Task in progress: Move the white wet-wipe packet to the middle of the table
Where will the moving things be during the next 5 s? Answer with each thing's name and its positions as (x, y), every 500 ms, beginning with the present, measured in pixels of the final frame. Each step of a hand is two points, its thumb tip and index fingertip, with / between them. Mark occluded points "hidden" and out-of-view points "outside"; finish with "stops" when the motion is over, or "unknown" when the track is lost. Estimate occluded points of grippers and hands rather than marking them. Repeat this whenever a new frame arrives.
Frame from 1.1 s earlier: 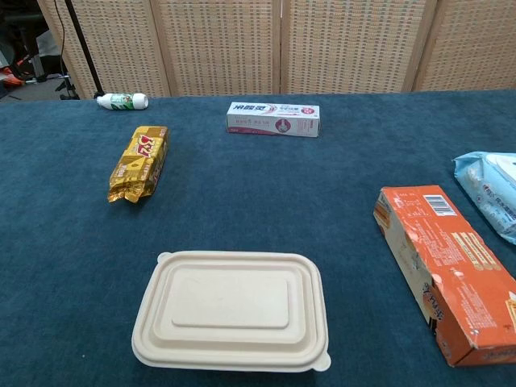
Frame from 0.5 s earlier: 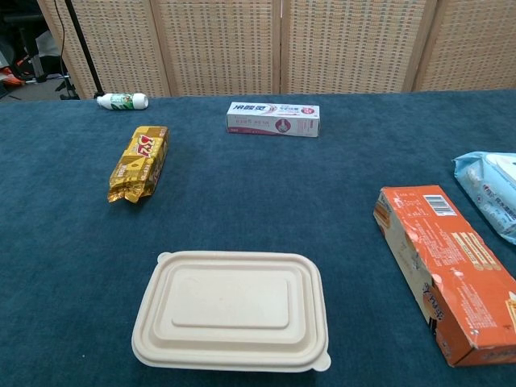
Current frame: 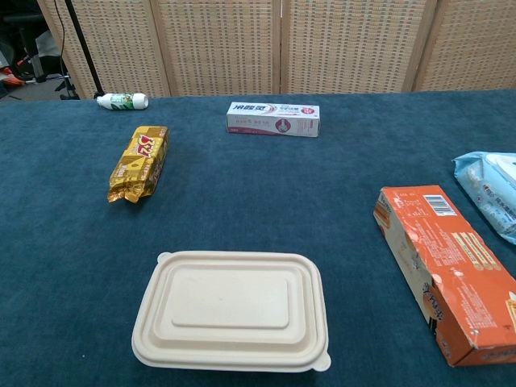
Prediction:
light blue and white wet-wipe packet: (505, 195) (503, 192) (495, 175) (489, 158) (483, 153) (481, 152) (481, 152) (472, 154) (440, 159) (388, 162) (366, 167)
five-fingered robot hand: outside (514, 159)/(498, 135) (514, 141)/(476, 122) (508, 108)/(455, 98) (507, 83)/(477, 71) (514, 69)/(504, 49) outside outside (465, 124)/(444, 121) (406, 123)/(388, 119) (374, 113)/(357, 106)

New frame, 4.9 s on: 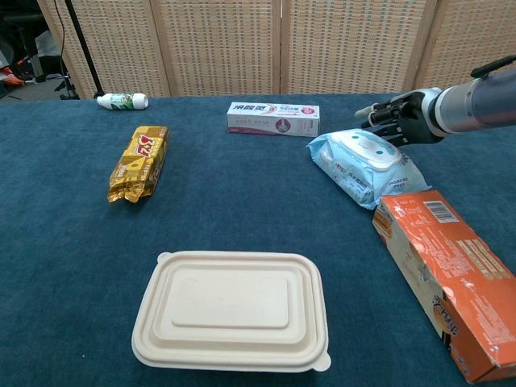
light blue and white wet-wipe packet: (366, 167) (366, 167) (366, 167) (366, 167) (357, 166) (337, 165) (313, 162) (293, 159) (287, 157) (282, 154) (281, 153)
five-fingered robot hand: (371, 120)/(356, 114) (385, 85)/(364, 74) (485, 99)/(429, 84) (509, 141)/(454, 141) (453, 165)/(417, 174) (400, 173)/(376, 186) (366, 174)/(340, 185) (337, 175)/(305, 182) (310, 174)/(279, 180) (291, 176)/(262, 181) (284, 166)/(254, 170)

